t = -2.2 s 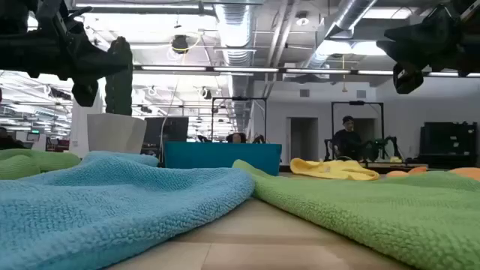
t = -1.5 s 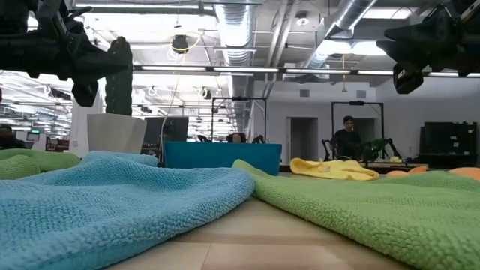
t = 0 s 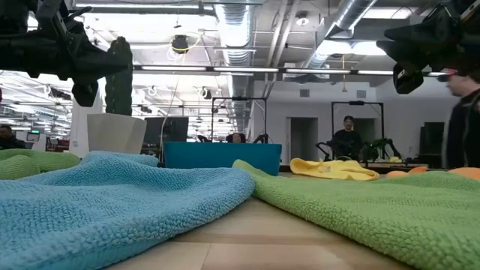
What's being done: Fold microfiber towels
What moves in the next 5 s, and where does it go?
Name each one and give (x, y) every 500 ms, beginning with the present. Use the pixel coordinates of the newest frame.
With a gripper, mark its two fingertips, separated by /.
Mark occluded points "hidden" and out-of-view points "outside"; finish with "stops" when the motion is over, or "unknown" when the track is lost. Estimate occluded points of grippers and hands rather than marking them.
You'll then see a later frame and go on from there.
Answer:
robot's left gripper: (129, 67)/(129, 67) (129, 66)/(129, 66) (131, 73)/(131, 73) (128, 15)/(125, 4) outside outside outside outside (227, 24)/(230, 7) (253, 90)/(258, 76) (285, 126)/(289, 120)
robot's right gripper: (384, 35)/(376, 46) (383, 35)/(375, 46) (378, 30)/(373, 44) (364, 37)/(362, 50) (383, 86)/(384, 93) (445, 136)/(445, 145) (446, 163)/(449, 171) (439, 177)/(441, 181) (442, 172)/(442, 173) (431, 158)/(431, 159) (432, 158)/(432, 160)

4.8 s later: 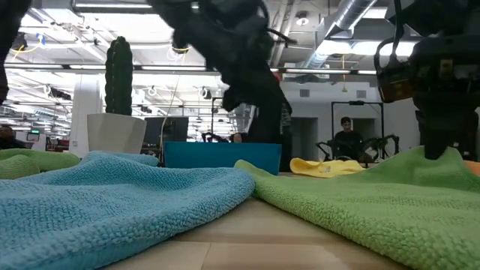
green microfiber towel: (393, 197) (394, 196) (395, 196) (396, 196) (397, 196) (397, 196) (397, 195) (392, 188) (381, 172) (370, 155) (345, 127)
teal plastic bin: (223, 159) (223, 159) (223, 159) (222, 159) (221, 159) (217, 159) (212, 158) (209, 156) (207, 157) stops
robot's left gripper: (277, 109)/(282, 99) (291, 152)/(294, 151) (290, 156)/(289, 160) (288, 178)/(287, 184) (282, 187)/(281, 188) (276, 189)/(276, 189) (273, 190)/(273, 190) (273, 190)/(273, 190) (270, 183)/(270, 183) (264, 137)/(264, 137) (248, 59)/(248, 59)
robot's right gripper: (432, 158)/(432, 160) (437, 158)/(437, 160) (459, 157)/(458, 160) (457, 155)/(456, 157) (456, 154)/(455, 157) (456, 152)/(452, 160) (441, 149)/(439, 158) (429, 147)/(428, 156) (444, 151)/(444, 152) (414, 100)/(414, 100) (377, 41)/(377, 41)

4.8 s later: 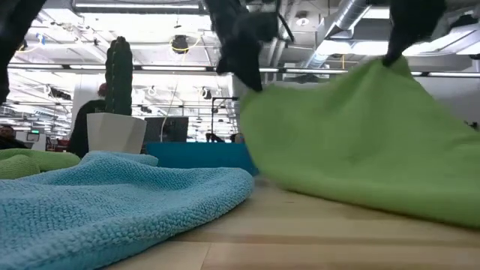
green microfiber towel: (363, 146) (319, 99) (299, 85) (285, 80) (269, 71) (278, 76) (289, 83) (289, 92) (288, 125) (286, 154) (283, 163)
robot's left gripper: (257, 92)/(257, 92) (237, 22)/(237, 22) outside (226, 8)/(226, 8) outside outside (178, 7)/(178, 7) (167, 20)/(167, 20) (171, 91)/(171, 91) (197, 111)/(197, 111) (182, 139)/(182, 139)
robot's right gripper: (386, 64)/(386, 64) (367, 12)/(367, 12) outside outside outside outside outside outside (415, 77)/(414, 77) (372, 120)/(371, 120) (359, 137)/(358, 136)

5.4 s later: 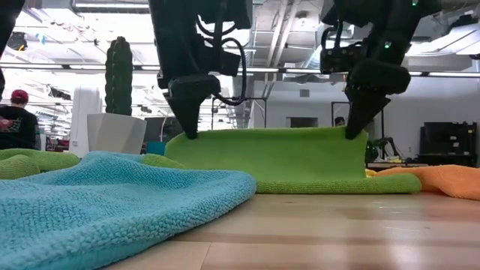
green microfiber towel: (281, 165) (280, 170) (279, 175) (279, 175) (279, 175) (279, 175) (279, 175) (281, 176) (282, 176) (280, 175) (277, 146)
blue microfiber towel: (101, 205) (101, 205) (101, 205) (101, 205) (101, 205) (101, 205) (101, 205) (102, 207) (103, 207) (100, 205) (99, 192)
robot's left gripper: (190, 137)/(190, 137) (193, 132)/(197, 140) (184, 119)/(187, 119) (192, 115)/(183, 114) (178, 132)/(165, 136) (169, 161)/(154, 168) (167, 167)/(152, 174) (164, 187)/(163, 187) (161, 187)/(161, 188) (156, 186)/(156, 186) (164, 124)/(164, 124)
robot's right gripper: (349, 138)/(349, 137) (346, 141)/(346, 140) (365, 102)/(357, 109) (424, 119)/(397, 126) (419, 149)/(392, 150) (420, 165)/(392, 163) (412, 176)/(391, 173) (414, 179)/(408, 179) (413, 149)/(394, 151) (419, 203)/(407, 199) (379, 118)/(379, 118)

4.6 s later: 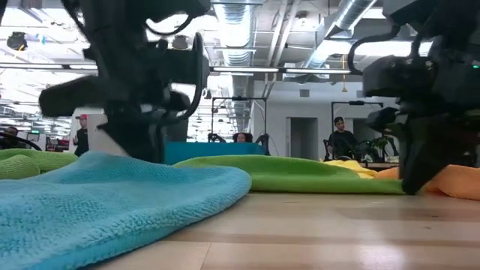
green microfiber towel: (279, 175) (276, 139) (269, 92) (256, 65) (254, 77) (258, 115) (275, 144) (296, 170) (298, 180) (296, 185) (293, 186)
blue microfiber towel: (99, 205) (99, 189) (84, 150) (75, 123) (87, 126) (111, 149) (100, 162) (79, 171) (86, 169) (100, 164) (99, 164)
green microfiber towel: (31, 164) hidden hidden hidden hidden (21, 164) stops
robot's left gripper: (155, 179)/(155, 179) (169, 106)/(169, 106) (146, 31)/(146, 31) outside (120, 36)/(120, 36) (167, 90)/(167, 90) (135, 119)/(135, 119) (77, 128)/(60, 123) (121, 156)/(109, 157) (88, 121)/(86, 128) (178, 81)/(183, 75)
robot's right gripper: (413, 193)/(410, 192) (375, 100)/(375, 100) (369, 28)/(369, 28) (363, 4)/(363, 4) (356, 48)/(356, 49) (341, 76)/(341, 76) (396, 99)/(396, 100) (456, 132)/(454, 132) (478, 158)/(478, 158) (460, 156)/(457, 156) (454, 147)/(449, 148)

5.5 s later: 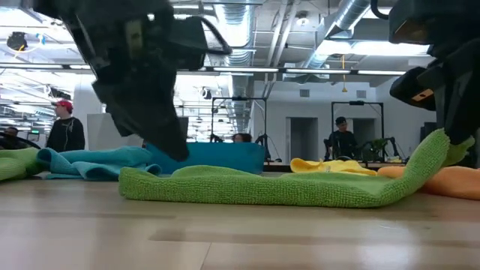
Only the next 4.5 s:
green microfiber towel: (289, 186) (292, 184) (295, 189) (296, 193) (295, 193) (295, 193) (295, 193) (296, 193) (298, 192) (301, 190)
robot's left gripper: (184, 160)/(184, 160) (151, 208)/(151, 208) (119, 198)/(119, 198) (127, 168)/(127, 168) (210, 107)/(210, 107) (248, 181)/(248, 181) (245, 215)/(245, 215) (246, 215)/(246, 215) (253, 212)/(253, 212) (257, 213)/(257, 213)
robot's right gripper: (452, 141)/(447, 142) (454, 140)/(448, 141) (478, 124)/(464, 128) (437, 63)/(406, 83) (409, 164)/(397, 168) (393, 173)/(386, 176) (405, 150)/(396, 155) (449, 201)/(438, 200) (450, 222)/(439, 219) (413, 140)/(407, 143)

